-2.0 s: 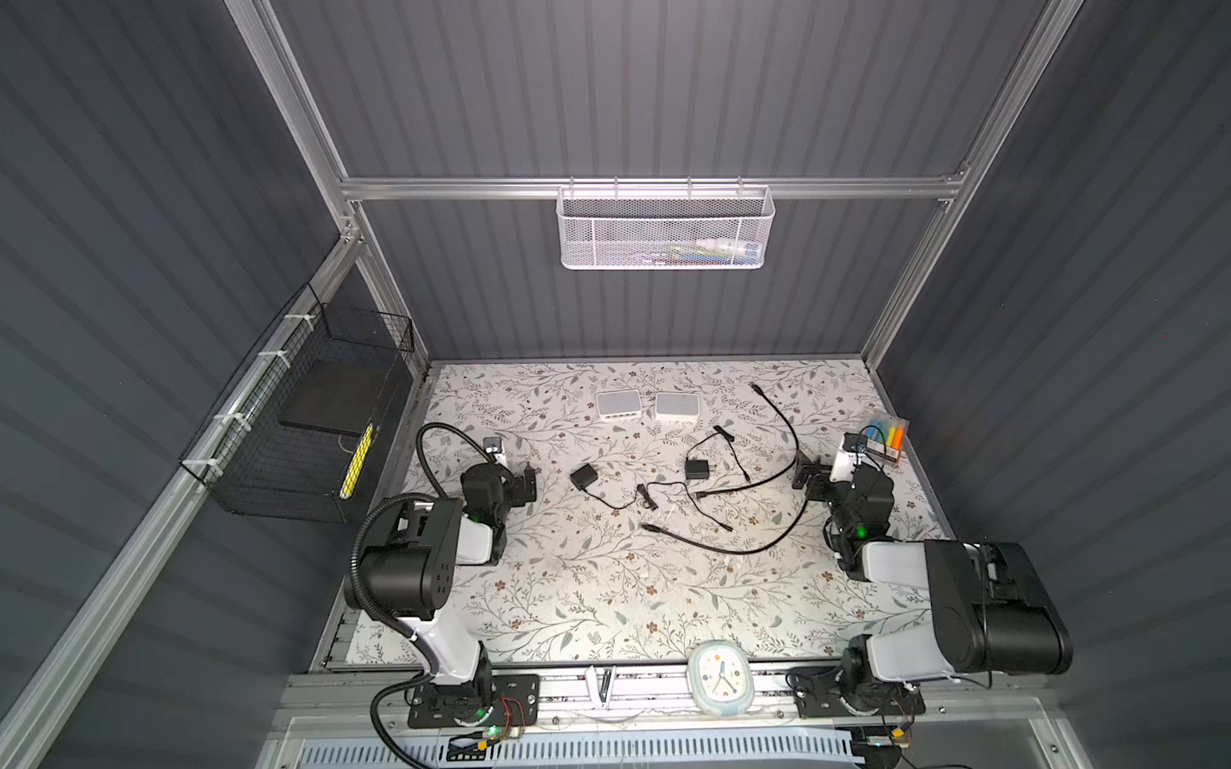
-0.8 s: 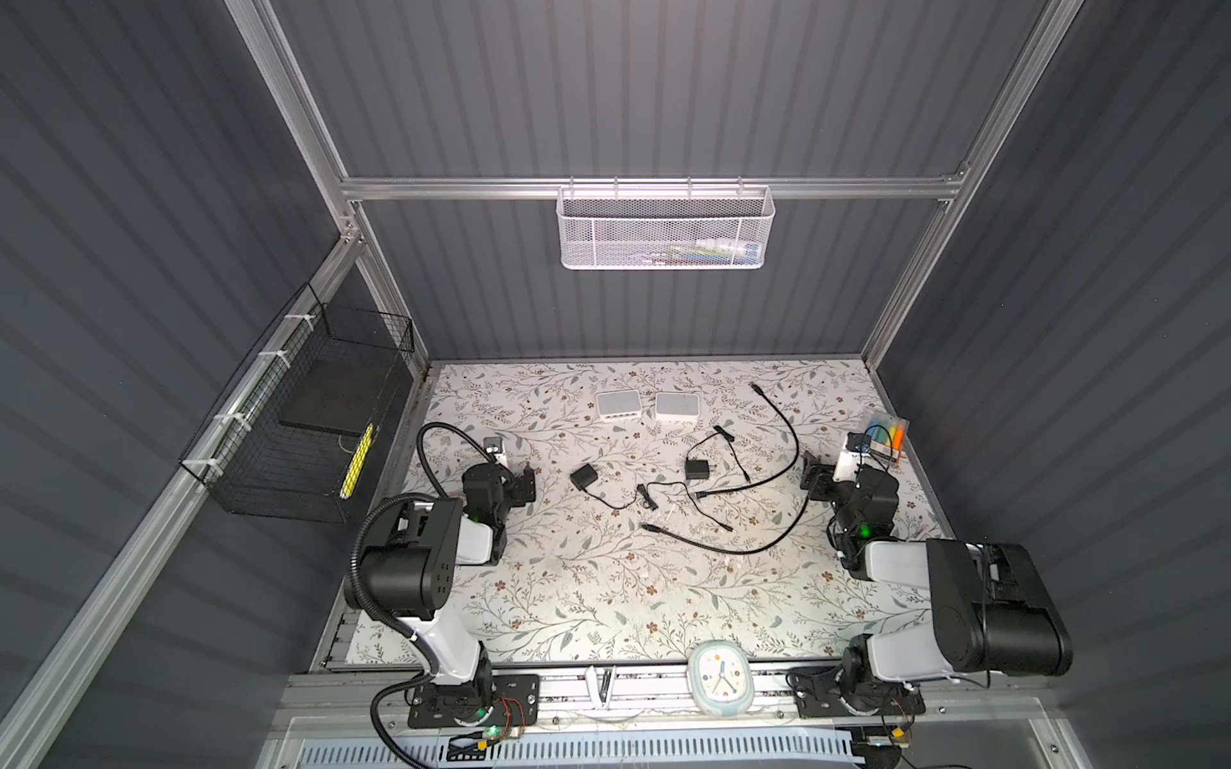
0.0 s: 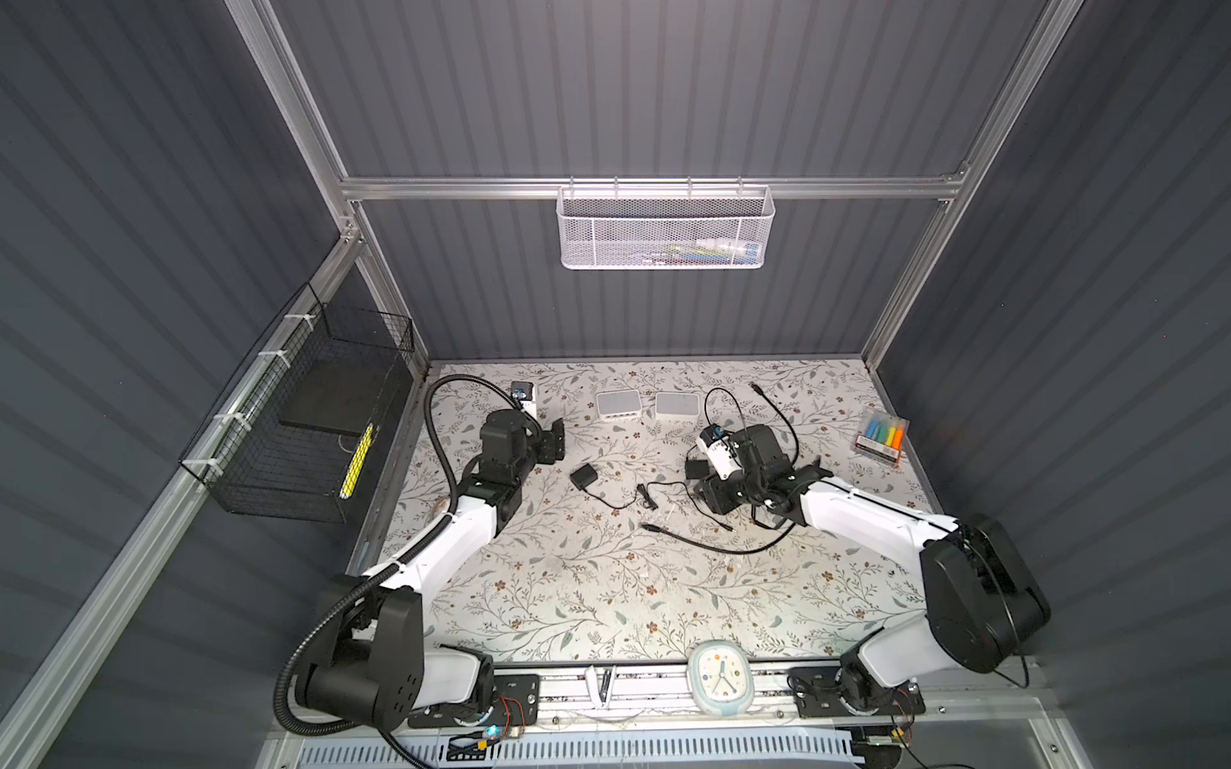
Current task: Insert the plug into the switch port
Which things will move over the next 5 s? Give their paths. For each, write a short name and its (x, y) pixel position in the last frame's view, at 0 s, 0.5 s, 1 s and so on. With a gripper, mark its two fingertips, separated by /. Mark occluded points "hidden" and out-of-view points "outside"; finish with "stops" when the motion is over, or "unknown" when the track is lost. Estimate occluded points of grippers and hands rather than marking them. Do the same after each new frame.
black power adapter with thin cord: (587, 479) (587, 479) (587, 479) (590, 472) (729, 479) (736, 484) (723, 488) stops
robot's left gripper: (520, 418)/(560, 421) (527, 419)/(564, 422) (529, 422)/(564, 425) (535, 423)/(568, 426) (560, 411)/(590, 418) (627, 427)/(651, 442) (661, 447)/(680, 464) (679, 456)/(696, 471) (695, 458)/(708, 468) (702, 454)/(704, 456) (696, 466)/(698, 468)
robot's right gripper: (696, 490)/(713, 480) (693, 516)/(707, 509) (691, 510)/(695, 508) (684, 478)/(684, 478) (728, 379)/(728, 379) (719, 409)/(719, 409) (708, 411)/(708, 411) (701, 410)/(701, 410) (700, 410)/(700, 410) (701, 411)/(701, 411) (720, 404)/(734, 411)

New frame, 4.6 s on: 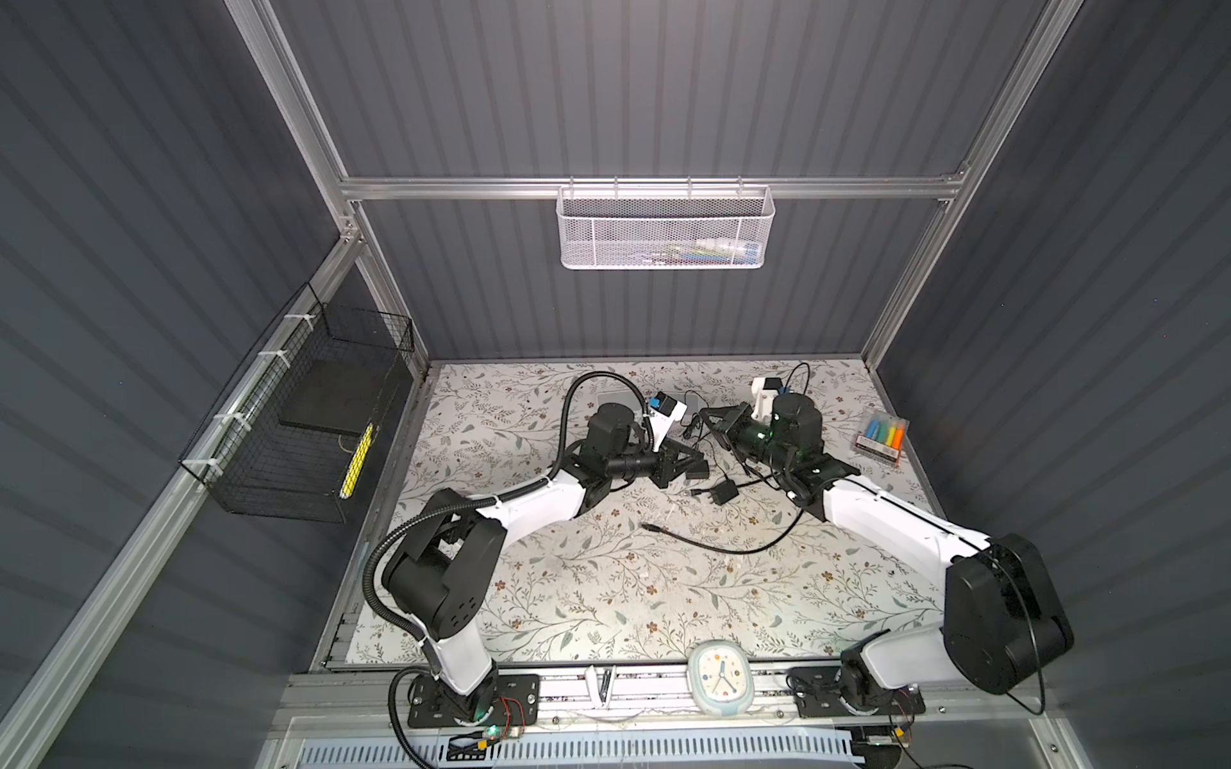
robot's left gripper: (701, 456)/(703, 457) (694, 469)/(695, 471) (676, 480)/(677, 482) (674, 493)/(674, 496) (670, 489)/(671, 491) (650, 468)/(654, 476) (653, 452)/(659, 464) stops
robot's right gripper: (701, 412)/(701, 412) (725, 403)/(742, 404) (721, 479)/(733, 461) (681, 489)/(688, 467) (676, 475)/(676, 474) (684, 460)/(684, 460) stops

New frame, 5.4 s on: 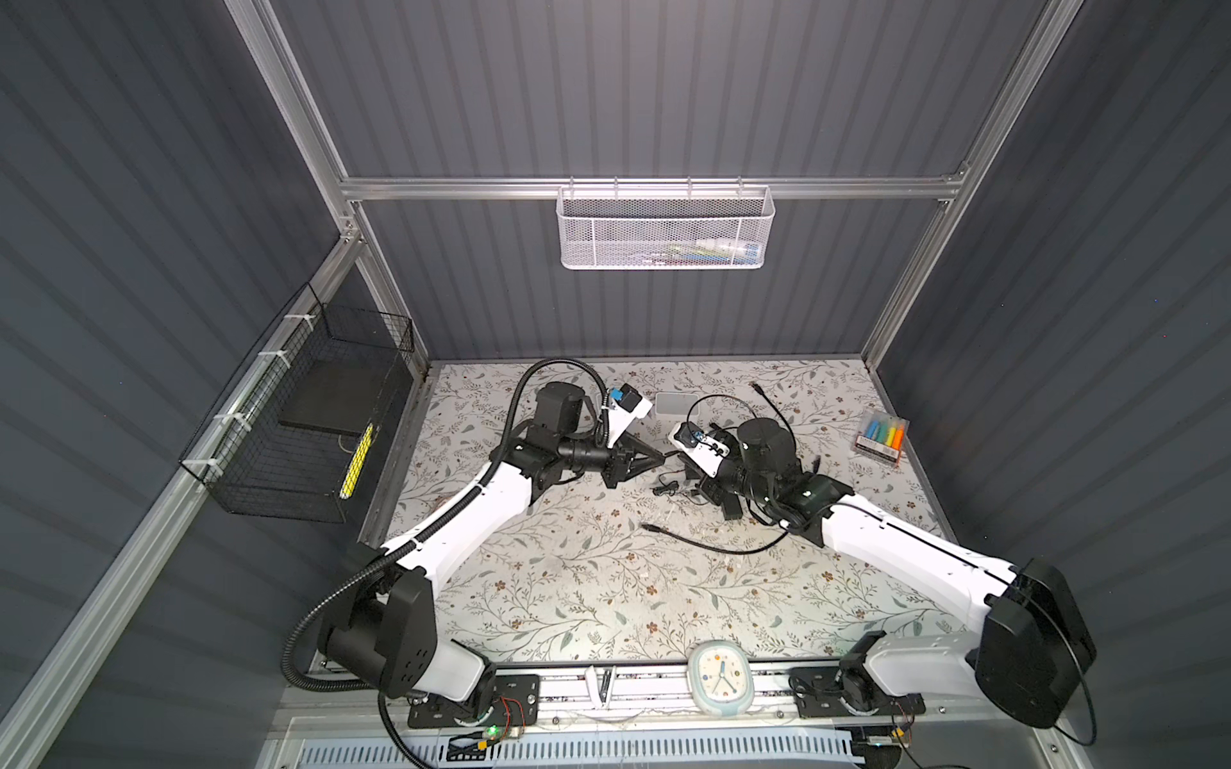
robot's left gripper: (662, 457)/(664, 460) (661, 459)/(662, 459) (661, 470)/(661, 470) (657, 483)/(657, 483) (658, 483)/(658, 484) (636, 460)/(650, 481) (586, 422)/(610, 456) (594, 378)/(607, 413) (606, 385)/(618, 419) (612, 384)/(630, 413) (609, 382)/(630, 409)
robot's right gripper: (679, 456)/(679, 456) (677, 458)/(679, 455) (679, 478)/(686, 460) (673, 485)/(676, 472) (672, 485)/(673, 479) (677, 479)/(677, 479) (711, 458)/(711, 458) (709, 457)/(709, 457) (695, 458)/(695, 458) stops

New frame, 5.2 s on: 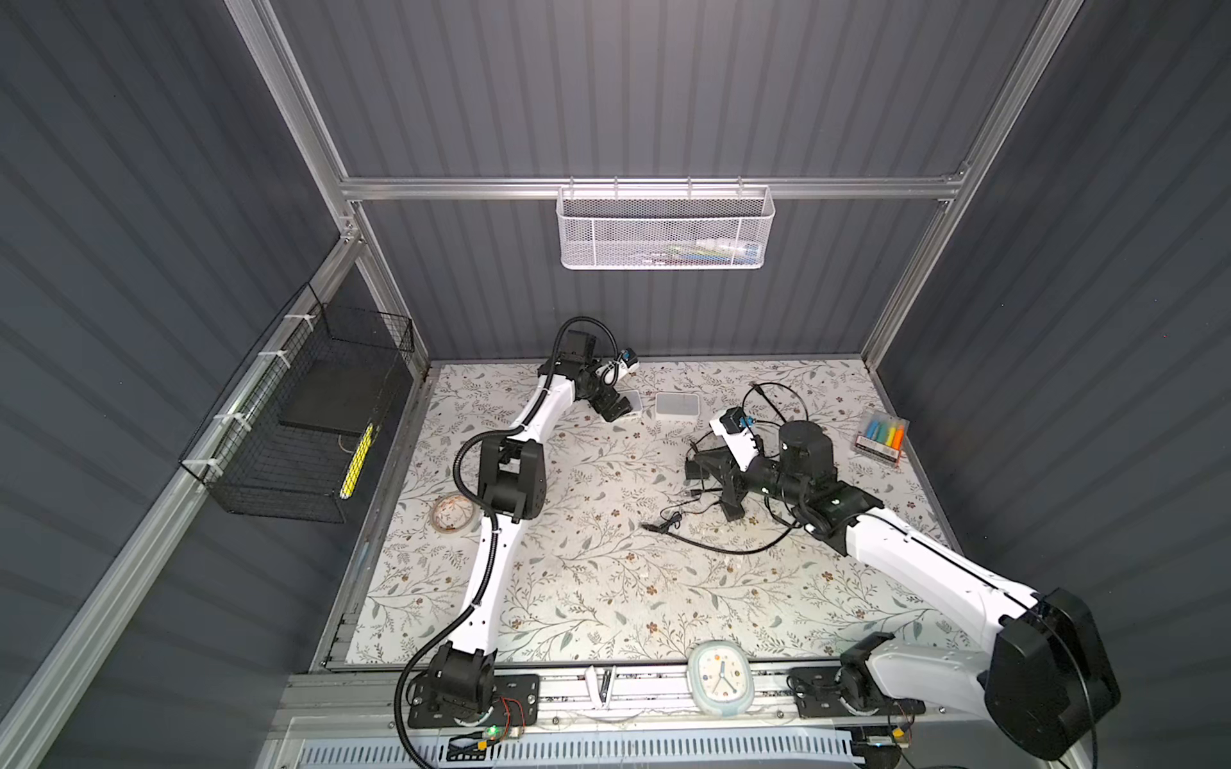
white network switch: (619, 408) (618, 429) (617, 450) (612, 472) (596, 496) (593, 499) (590, 501) (587, 504) (589, 502) stops
robot's left gripper: (610, 382)/(630, 409) (612, 396)/(631, 422) (613, 419)/(625, 439) (586, 487)/(599, 509) (573, 500)/(594, 519) (568, 501)/(595, 522) (549, 473)/(578, 478) (546, 537)/(567, 530) (546, 541)/(567, 531) (550, 518)/(570, 510) (554, 491)/(575, 484)
robot's right gripper: (696, 457)/(696, 457) (693, 461)/(693, 461) (694, 460)/(694, 460) (692, 469)/(692, 469) (691, 464)/(691, 464) (690, 473)/(690, 473) (659, 462)/(659, 462) (617, 463)/(617, 463) (614, 476)/(614, 476) (612, 484)/(612, 484) (626, 497)/(626, 497)

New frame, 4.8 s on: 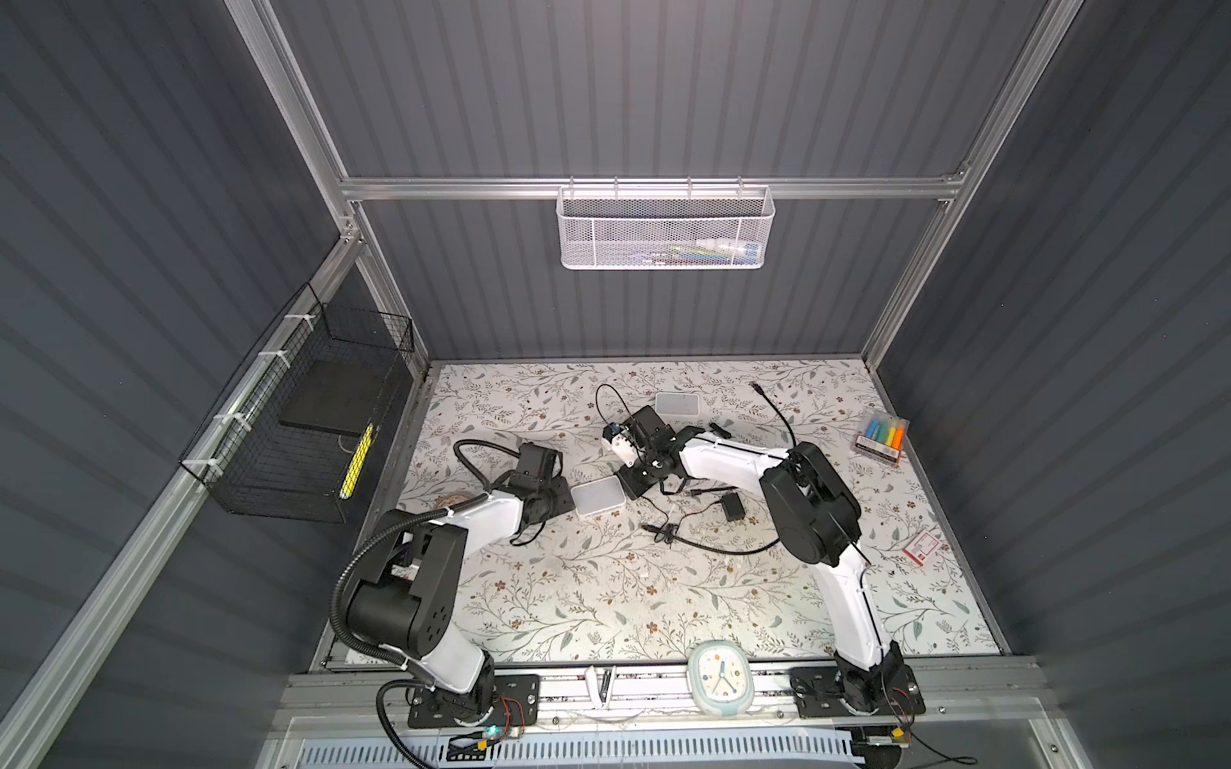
robot's left gripper: (551, 504)/(571, 497) (557, 476)/(579, 471) (546, 464)/(569, 461) (562, 484)/(582, 481) (565, 490)/(584, 487) (568, 496)/(586, 492) (569, 496)/(587, 493) (571, 494)/(588, 492) (575, 492)/(591, 490) stops
robot's right gripper: (620, 485)/(620, 485) (629, 502)/(629, 502) (652, 509)/(652, 509) (643, 531)/(643, 531) (633, 522)/(633, 522) stops

